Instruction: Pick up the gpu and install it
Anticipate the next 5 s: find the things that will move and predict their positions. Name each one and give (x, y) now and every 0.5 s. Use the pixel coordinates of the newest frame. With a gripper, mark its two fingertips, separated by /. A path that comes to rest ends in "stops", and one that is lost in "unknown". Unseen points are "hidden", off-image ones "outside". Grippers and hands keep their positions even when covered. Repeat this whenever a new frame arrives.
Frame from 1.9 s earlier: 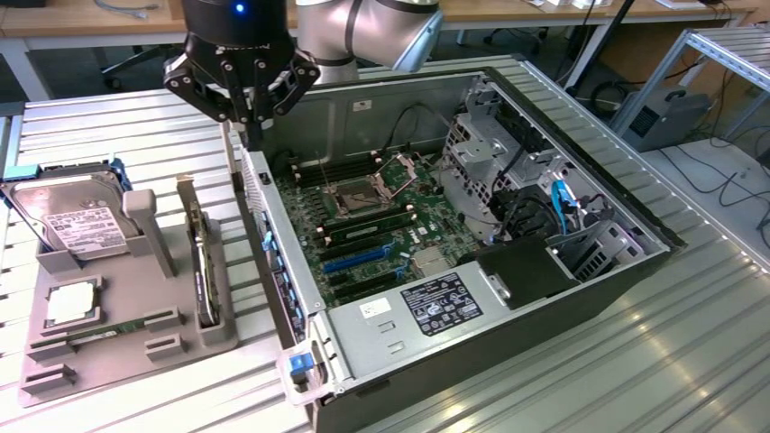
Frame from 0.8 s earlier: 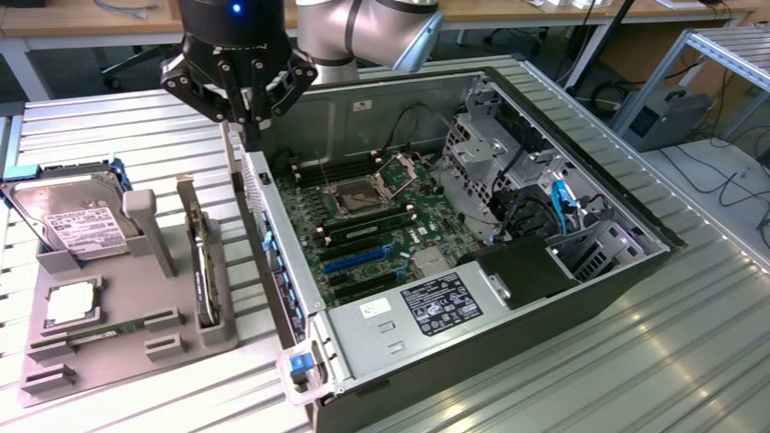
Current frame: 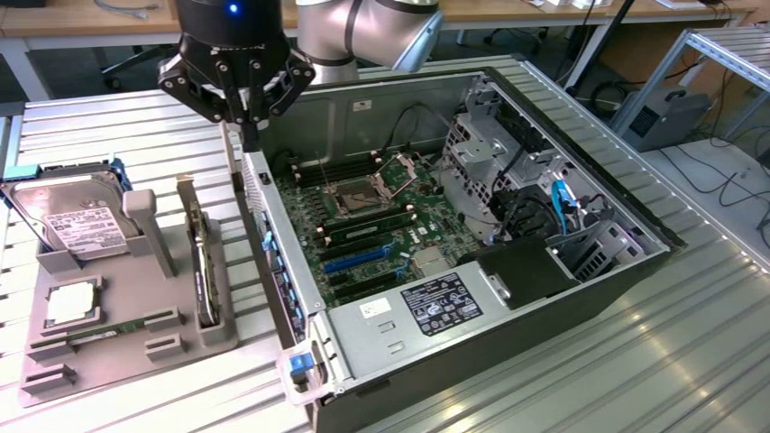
gripper: (252, 146)/(252, 146) (251, 146)/(250, 146) (249, 146)/(249, 146) (248, 146)/(248, 146) (247, 147)/(246, 147) (246, 147)/(245, 147) (244, 147)/(243, 147) (240, 148)/(240, 148) stops

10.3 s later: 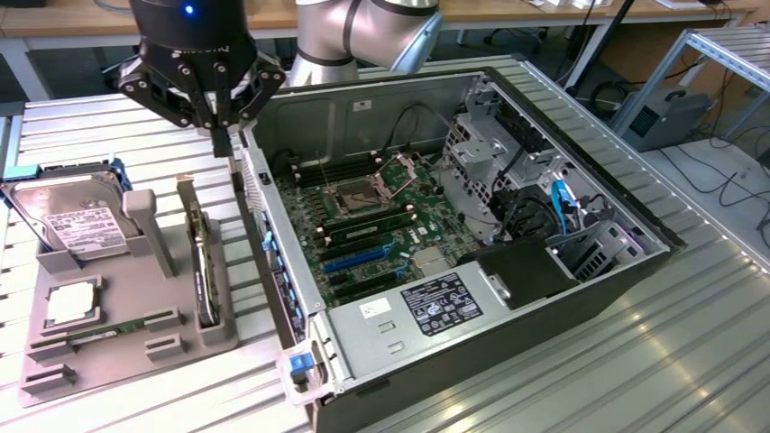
gripper: (224, 150)/(224, 150) (222, 151)/(222, 151) (221, 151)/(220, 151) (219, 151)/(219, 151) (218, 151)/(217, 152) (216, 152)/(216, 152) (215, 152)/(214, 152) (213, 152)/(213, 152) stops

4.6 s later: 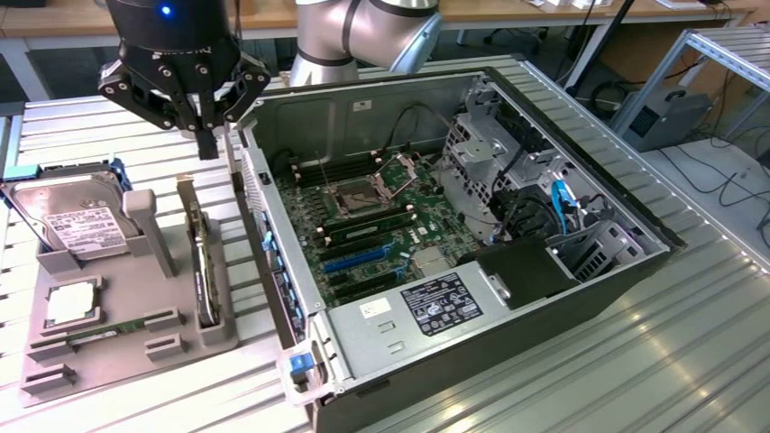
gripper: (210, 153)/(209, 153) (207, 153)/(207, 153) (206, 153)/(205, 153) (204, 154)/(203, 154) (203, 154)/(202, 154) (201, 154)/(200, 154) (198, 155)/(197, 155) (195, 155)/(195, 155) stops

